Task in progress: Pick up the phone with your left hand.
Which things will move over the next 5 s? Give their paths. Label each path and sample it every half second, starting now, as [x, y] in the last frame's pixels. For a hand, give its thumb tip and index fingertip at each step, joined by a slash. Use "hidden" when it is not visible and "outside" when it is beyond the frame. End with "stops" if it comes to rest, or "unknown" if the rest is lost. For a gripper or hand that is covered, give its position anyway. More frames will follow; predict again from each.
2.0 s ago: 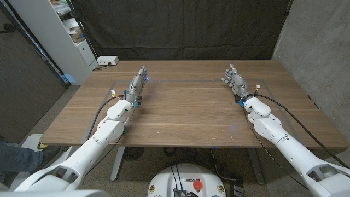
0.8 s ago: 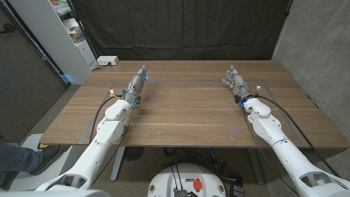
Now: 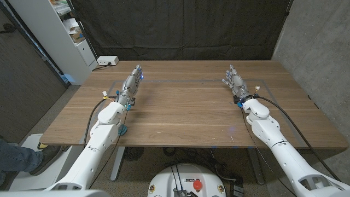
left robot hand: [140, 68]/[138, 65] [138, 68]/[136, 65] [136, 69]/[135, 66] [134, 69]/[133, 66] [132, 70]/[130, 67] [129, 70]/[127, 68] [126, 71]/[123, 69] [122, 73]/[120, 72] [119, 74]/[118, 73] [115, 76]/[115, 74] [110, 79]/[113, 75]

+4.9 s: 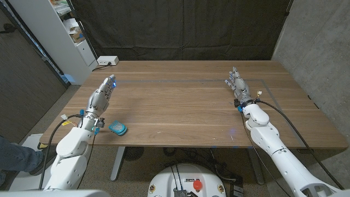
left robot hand: [111, 78]/[113, 75] [107, 80]/[110, 76] [104, 82]/[107, 77] [100, 84]/[103, 79] [96, 86]/[99, 80] [92, 88]/[95, 80] [89, 90]/[91, 80] [87, 91]/[88, 81] [88, 93]/[86, 81] [90, 94]/[87, 80] [94, 96]/[87, 80]

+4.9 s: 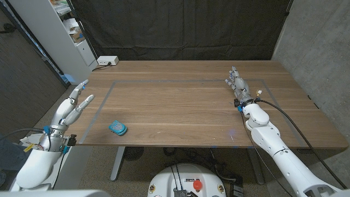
left robot hand: [94, 96]/[87, 80] [94, 97]/[86, 80] [95, 98]/[86, 80] [98, 101]/[89, 81] [103, 105]/[94, 83] [109, 111]/[102, 86] [112, 118]/[108, 90] [112, 122]/[111, 95] [111, 125]/[112, 97] [112, 129]/[115, 102] [112, 132]/[118, 106]
right robot hand: [225, 80]/[234, 67] [225, 80]/[233, 66] [225, 79]/[233, 66] [225, 80]/[233, 67] [225, 79]/[233, 66] [226, 78]/[234, 65] [226, 77]/[235, 63] [227, 76]/[235, 62] [227, 75]/[235, 62] stops

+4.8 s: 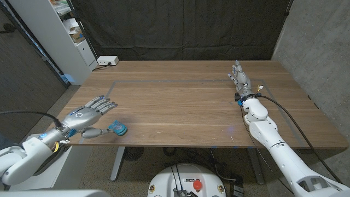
left robot hand: [112, 131]/[117, 105] [111, 133]/[119, 108] [111, 135]/[120, 110] [111, 136]/[122, 113] [112, 137]/[124, 115] [115, 140]/[123, 118] [116, 139]/[125, 119] [117, 138]/[125, 120] [117, 136]/[125, 121] stops

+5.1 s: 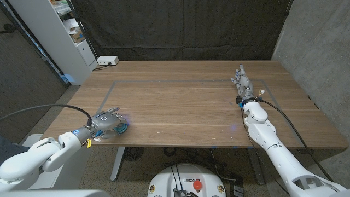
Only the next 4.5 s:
teal toy phone: [119, 126] [118, 127] [118, 126] [119, 124] [118, 120] [116, 117] [114, 113] [114, 108] [113, 102] [114, 95]
left robot hand: [118, 134]/[125, 121] [117, 134]/[125, 121] [116, 134]/[125, 121] [116, 132]/[126, 119] [115, 128]/[126, 115] [114, 125]/[124, 112] [113, 121]/[123, 108] [113, 115]/[123, 103] [113, 109]/[123, 96] [114, 102]/[123, 90]

